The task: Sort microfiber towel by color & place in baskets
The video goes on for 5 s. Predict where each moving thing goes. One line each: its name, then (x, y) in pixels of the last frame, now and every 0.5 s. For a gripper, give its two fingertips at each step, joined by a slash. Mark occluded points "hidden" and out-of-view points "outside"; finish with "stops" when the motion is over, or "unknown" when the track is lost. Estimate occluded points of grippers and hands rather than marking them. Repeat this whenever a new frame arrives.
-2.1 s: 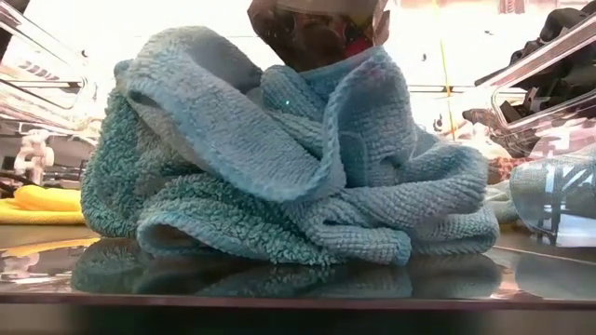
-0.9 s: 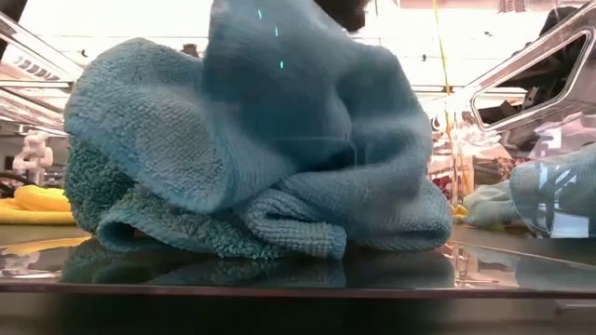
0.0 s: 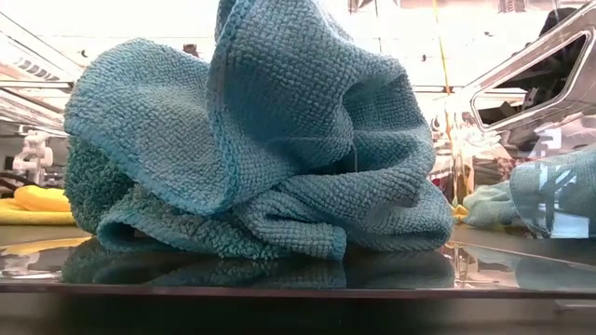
yellow microfiber towel: hidden hidden hidden hidden hidden (62, 85) (185, 21) (282, 19) hidden hidden hidden
left gripper: outside outside outside outside outside outside outside outside (265, 73)/(293, 73) (256, 121)/(312, 121) (256, 100)/(312, 100)

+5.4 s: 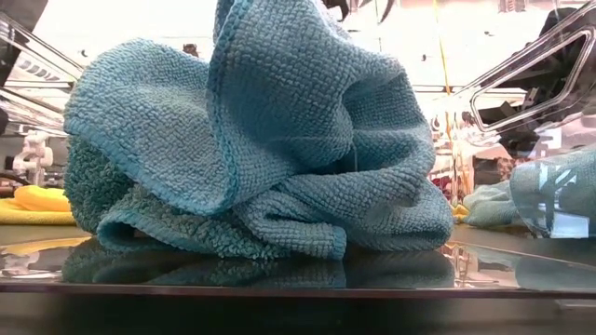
left gripper: (256, 84)/(312, 84) outside outside outside outside outside outside (106, 63)/(125, 62) (55, 155)/(112, 153) (39, 197)/(91, 194) (44, 213)/(71, 212)
right gripper: (475, 84)/(464, 115) (475, 84)/(464, 115) (475, 84)/(464, 115) (473, 61)/(478, 104) (471, 38)/(493, 93) (470, 0)/(482, 12) outside outside outside outside outside

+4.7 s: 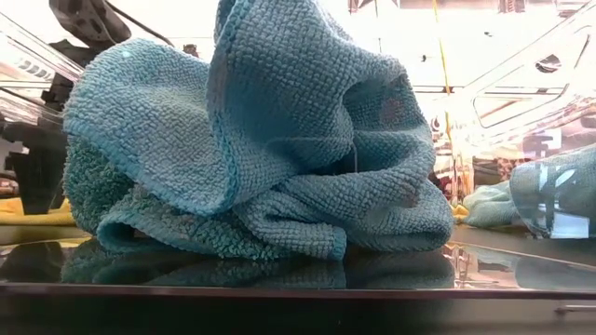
yellow microfiber towel: (48, 212) (48, 210) (66, 182) (142, 114) (233, 38) (255, 51) hidden hidden hidden hidden hidden
left gripper: (33, 214)/(82, 210) (52, 213)/(63, 213) (92, 153)/(104, 153) outside outside (256, 7)/(270, 7) (260, 65)/(276, 65) (255, 112)/(291, 112) (247, 154)/(307, 154) (255, 133)/(312, 133) (261, 116)/(317, 116)

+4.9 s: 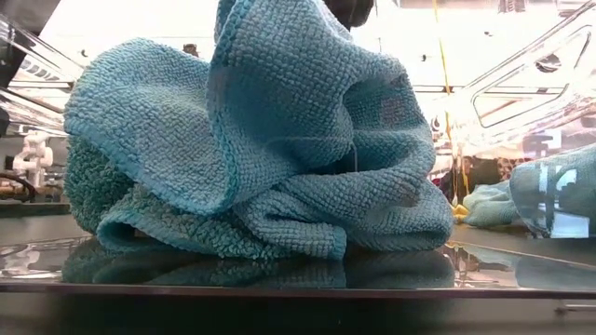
teal microfiber towel: hidden hidden hidden hidden hidden hidden hidden hidden (452, 5) (460, 31) (467, 71)
left gripper: (261, 116)/(317, 116) (263, 113)/(317, 113) (264, 109)/(317, 109) (264, 100)/(316, 100) (262, 84)/(313, 84) (261, 74)/(312, 74) outside outside outside outside outside

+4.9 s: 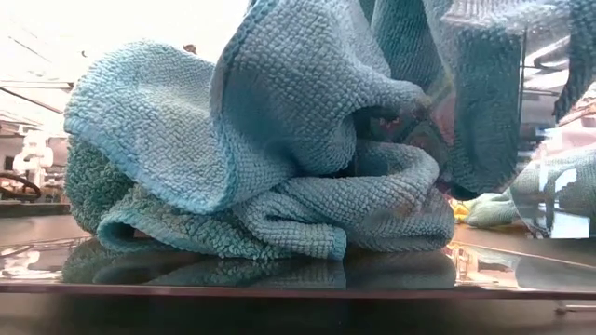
light blue microfiber towel: (272, 132) (277, 132) (284, 136) (291, 138) stops
teal microfiber towel: (470, 65) (452, 93) (433, 110) (442, 119) (442, 112) stops

